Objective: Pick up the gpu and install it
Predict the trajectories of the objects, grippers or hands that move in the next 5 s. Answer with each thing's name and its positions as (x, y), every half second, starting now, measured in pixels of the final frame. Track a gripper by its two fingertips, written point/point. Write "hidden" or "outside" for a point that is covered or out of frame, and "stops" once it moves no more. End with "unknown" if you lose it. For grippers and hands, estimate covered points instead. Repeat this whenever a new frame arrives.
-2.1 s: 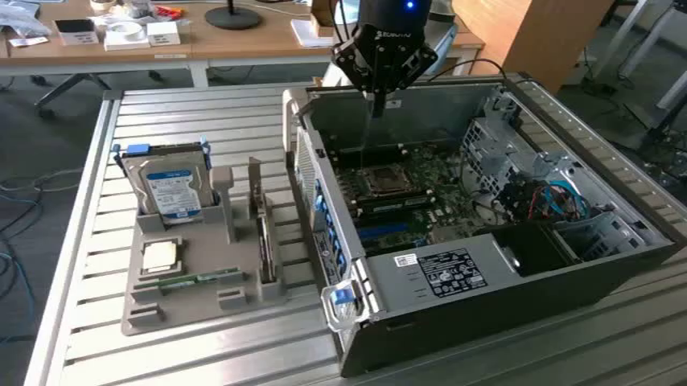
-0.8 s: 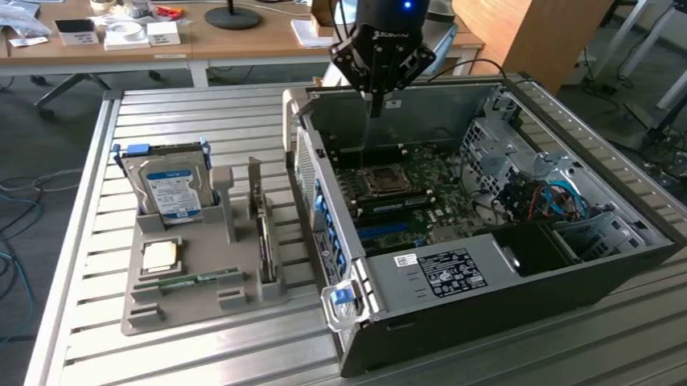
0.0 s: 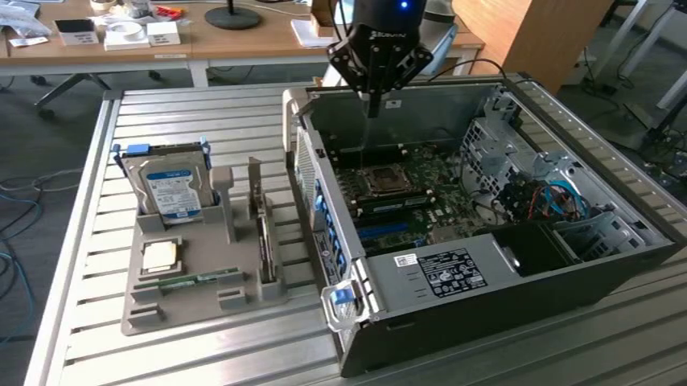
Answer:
gripper: (369, 113)/(368, 113) (367, 113)/(367, 113) (366, 113)/(365, 113) (365, 113)/(364, 113) (364, 113)/(363, 113) (362, 113)/(362, 113) (360, 114)/(360, 114) (357, 114)/(356, 114) (353, 114)/(352, 114) (349, 115)/(349, 115) (347, 115)/(346, 115)

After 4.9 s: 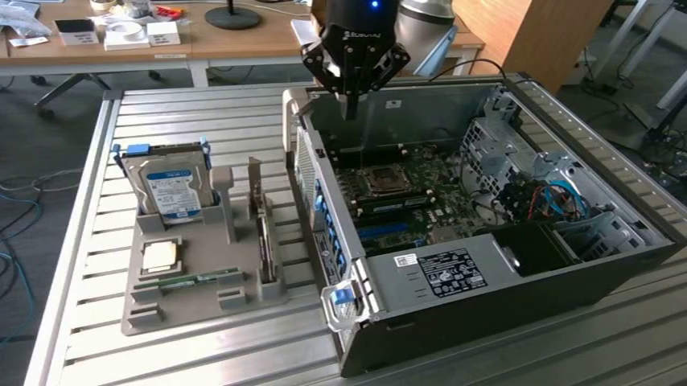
gripper: (347, 115)/(347, 115) (346, 115)/(345, 115) (345, 115)/(344, 115) (343, 115)/(342, 115) (340, 116)/(340, 116) (339, 116)/(338, 116) (338, 116)/(338, 116) (338, 116)/(337, 116) (335, 116)/(335, 116) (329, 116)/(329, 117) (322, 117)/(322, 117)

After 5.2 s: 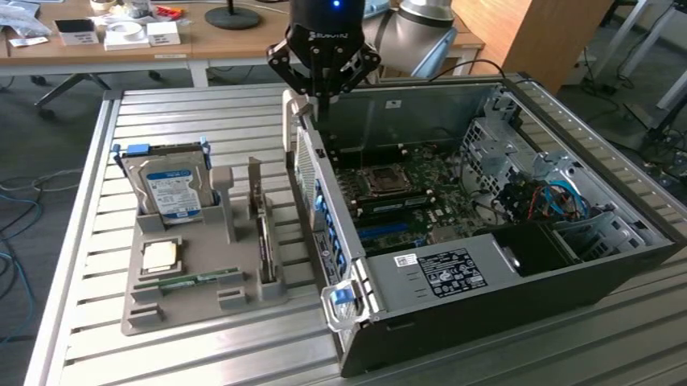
gripper: (319, 117)/(319, 117) (312, 118)/(312, 118) (309, 118)/(308, 118) (307, 119)/(306, 119) (304, 119)/(304, 119) (302, 119)/(301, 119) (300, 119)/(299, 119) (299, 119)/(298, 119) (298, 119)/(298, 119) (296, 120)/(295, 120) (291, 120)/(290, 120)

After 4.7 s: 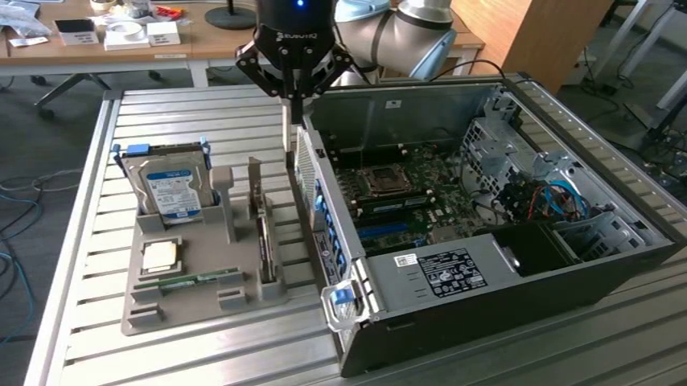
gripper: (294, 120)/(294, 120) (288, 120)/(288, 120) (282, 121)/(282, 121) (276, 121)/(276, 121) (270, 122)/(269, 122) (264, 123)/(264, 123) (263, 123)/(263, 123) (260, 123)/(260, 123) (260, 123)/(260, 123) stops

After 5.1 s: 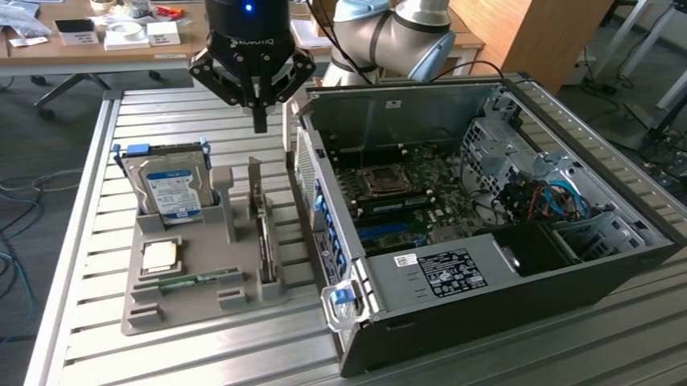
gripper: (260, 129)/(260, 129) (260, 133)/(260, 133) (261, 136)/(260, 136) (261, 138)/(261, 138) (261, 140)/(261, 140) (261, 141)/(260, 141) (261, 142)/(261, 142) (261, 145)/(261, 145) (261, 150)/(261, 150) stops

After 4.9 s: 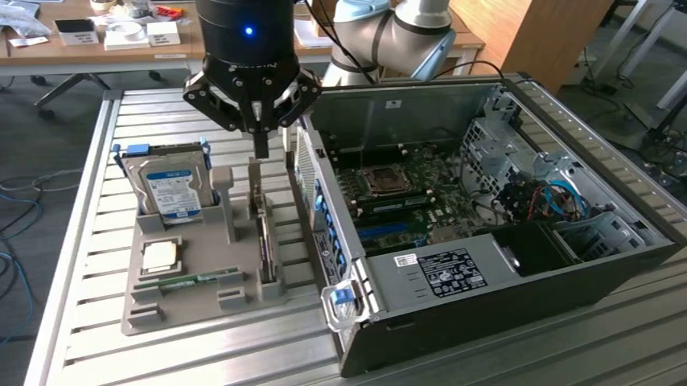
gripper: (261, 154)/(261, 154) (261, 154)/(261, 154) (262, 156)/(261, 156) (262, 158)/(261, 159) (262, 163)/(262, 163) (261, 164)/(261, 164) (258, 165)/(257, 165) stops

